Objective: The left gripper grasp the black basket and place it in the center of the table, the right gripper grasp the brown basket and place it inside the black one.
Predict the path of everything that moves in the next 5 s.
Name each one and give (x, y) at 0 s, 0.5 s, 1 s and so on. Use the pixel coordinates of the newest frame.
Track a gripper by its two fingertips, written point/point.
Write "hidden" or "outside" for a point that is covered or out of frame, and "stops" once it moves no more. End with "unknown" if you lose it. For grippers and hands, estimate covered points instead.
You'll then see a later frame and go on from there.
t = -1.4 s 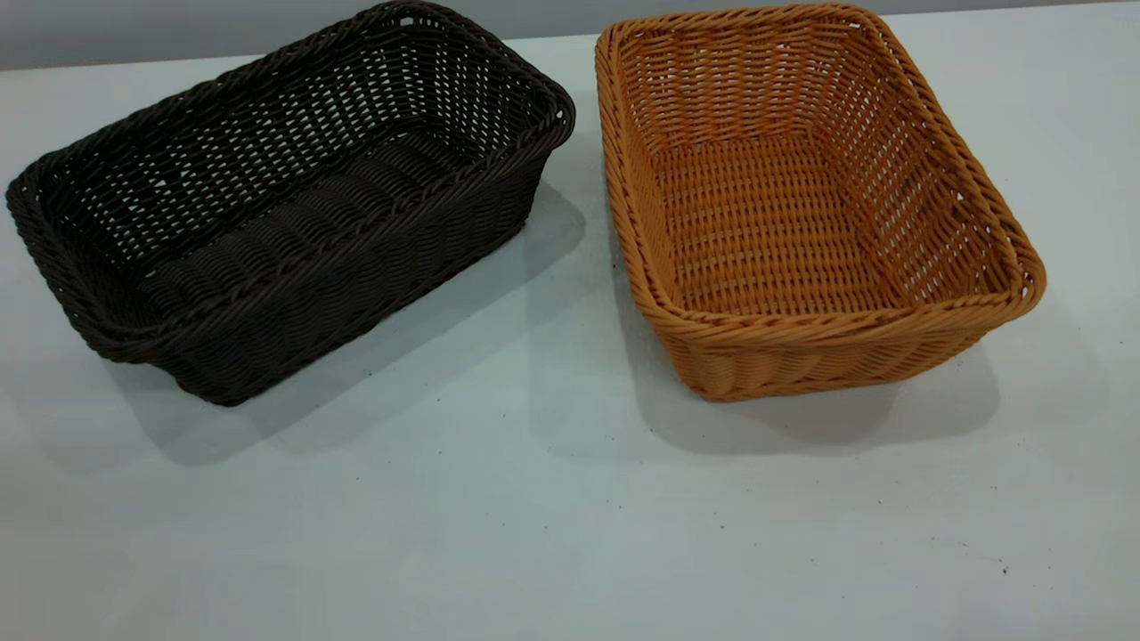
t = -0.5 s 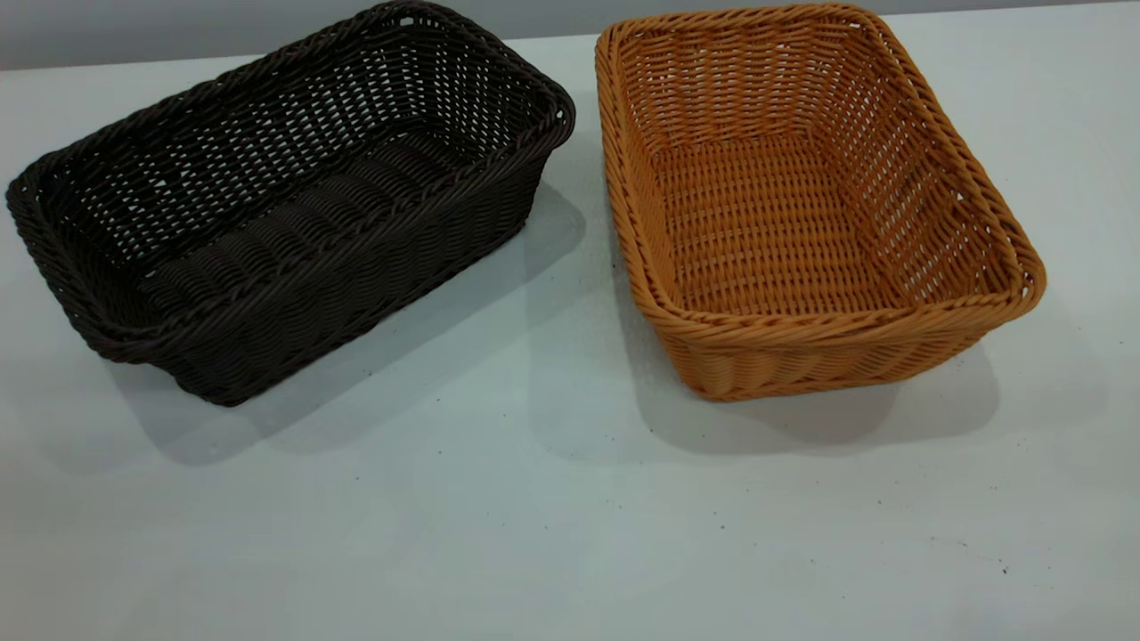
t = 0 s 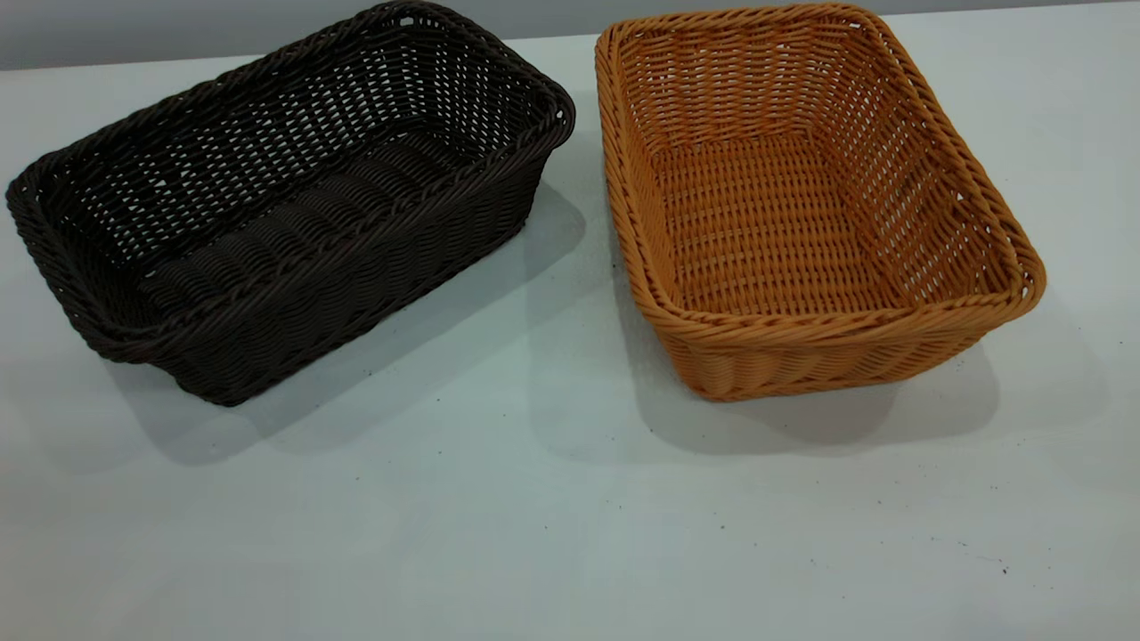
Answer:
right gripper: outside outside outside outside outside outside (903, 173)/(926, 299) (842, 212)/(871, 328) (784, 262)/(816, 367) (768, 279)/(800, 378) (776, 307)/(806, 394)

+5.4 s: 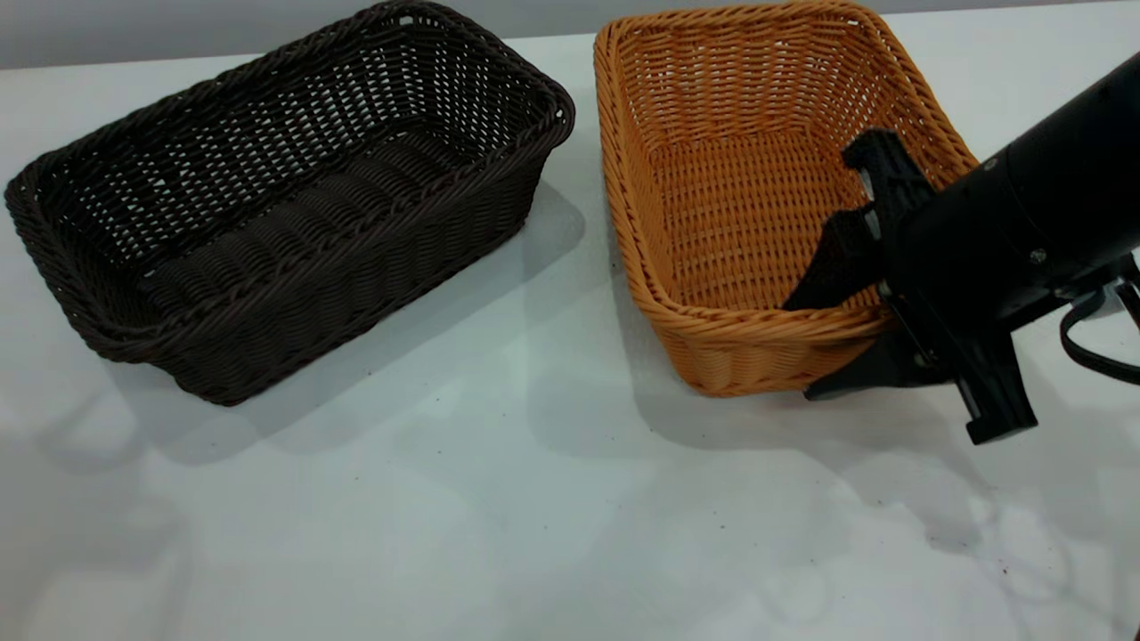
brown wicker basket: (803, 198) (807, 196) (809, 194) (848, 203) (886, 212) (916, 219) (900, 217) (858, 214) (857, 218) (864, 210) (876, 196)
right gripper: (780, 315)/(805, 394) (792, 315)/(802, 387) (796, 313)/(805, 385) (841, 318)/(847, 396) (885, 322)/(889, 407) (918, 325)/(920, 416) (897, 321)/(905, 410) (841, 317)/(882, 397) (851, 335)/(889, 421) (882, 324)/(913, 400) (926, 294)/(946, 350)

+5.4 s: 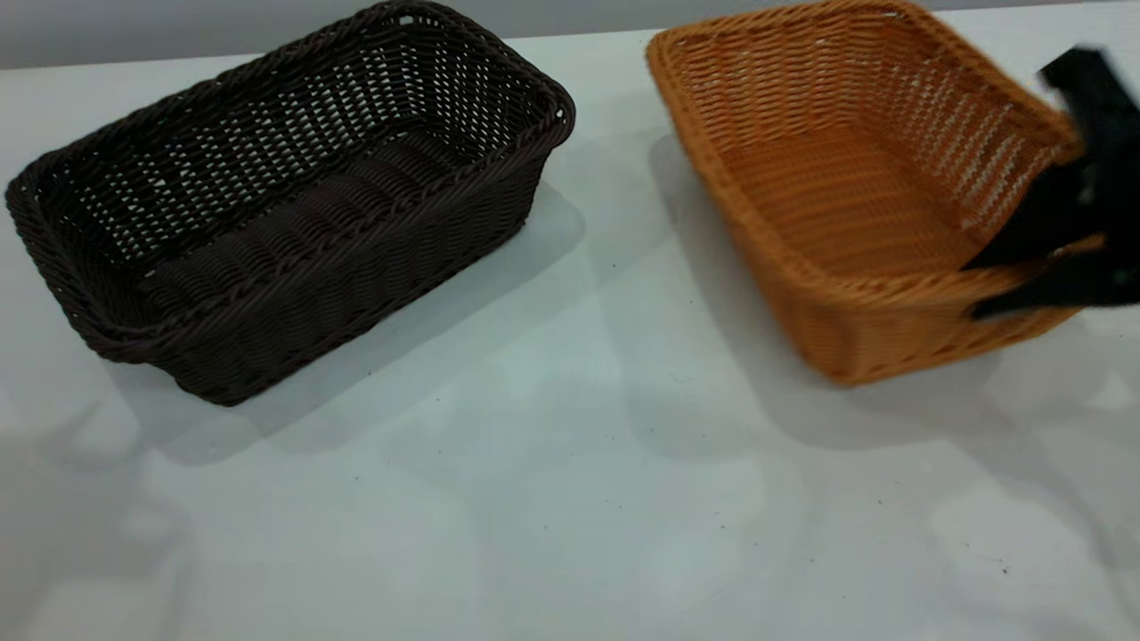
black wicker basket: (296, 205) (296, 205) (296, 205) (296, 205) (296, 205) (296, 204) (315, 209) (411, 252) (459, 301) (482, 300) (481, 303)
brown wicker basket: (885, 185) (968, 50) (953, 7) hidden hidden hidden hidden hidden hidden hidden hidden
left gripper: outside outside (160, 128)/(139, 85) (290, 198)/(239, 127) (357, 241)/(306, 176) (377, 279)/(336, 218) (368, 295)/(350, 263) (402, 364)/(393, 331) (411, 435)/(401, 393) (470, 422)/(440, 346) (513, 401)/(486, 276)

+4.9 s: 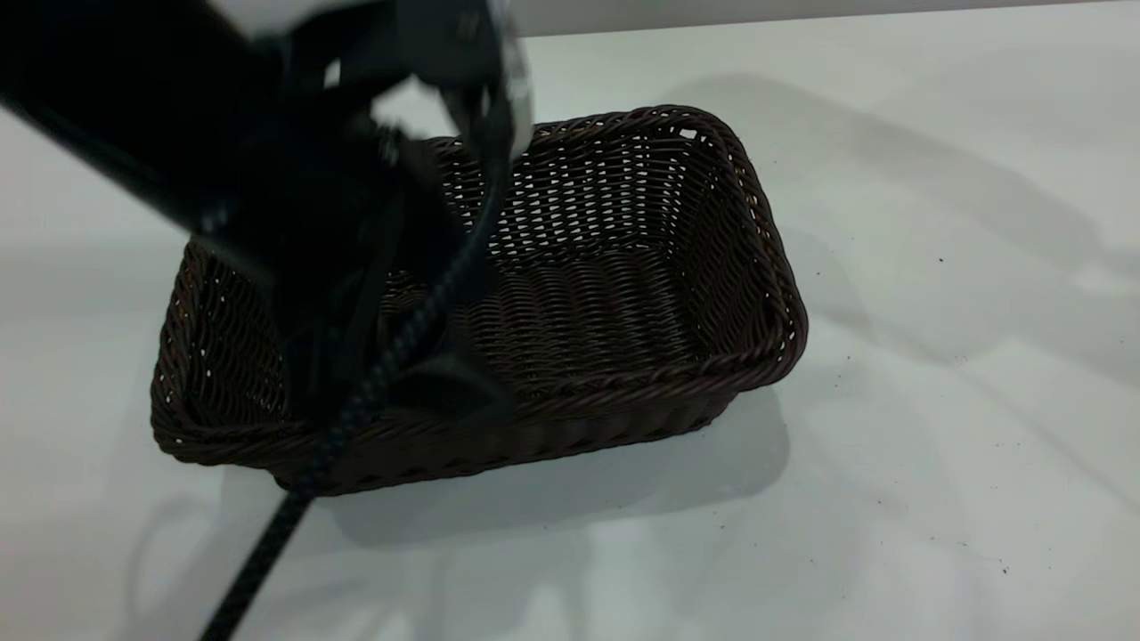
brown wicker basket: hidden hidden (641, 18) (515, 90) (481, 112) (452, 158) (437, 185) (448, 205) (472, 225) (482, 239) (464, 242)
right gripper: outside outside outside (814, 43)/(864, 57) (794, 68)/(844, 75) (768, 96)/(821, 101) (746, 130)/(799, 132) (743, 161)/(795, 161) (753, 185)/(804, 183) (748, 196)/(808, 198) (717, 176)/(807, 199)

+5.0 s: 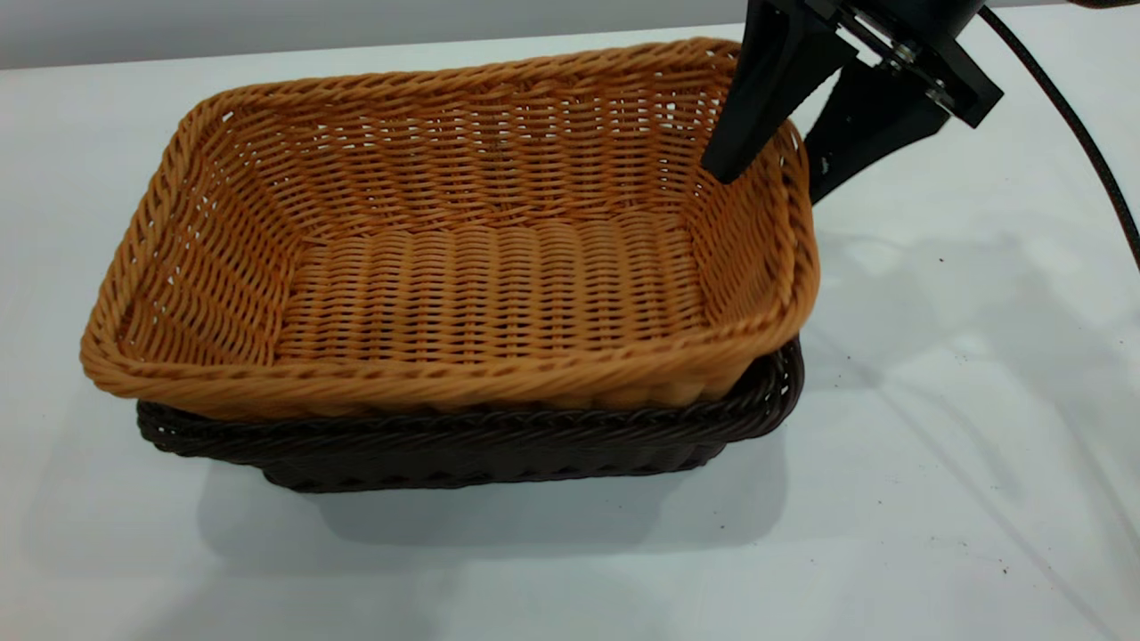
right gripper: (714, 174)/(807, 199) (738, 142)/(828, 186) (743, 4)/(821, 48) outside outside outside outside outside outside outside outside

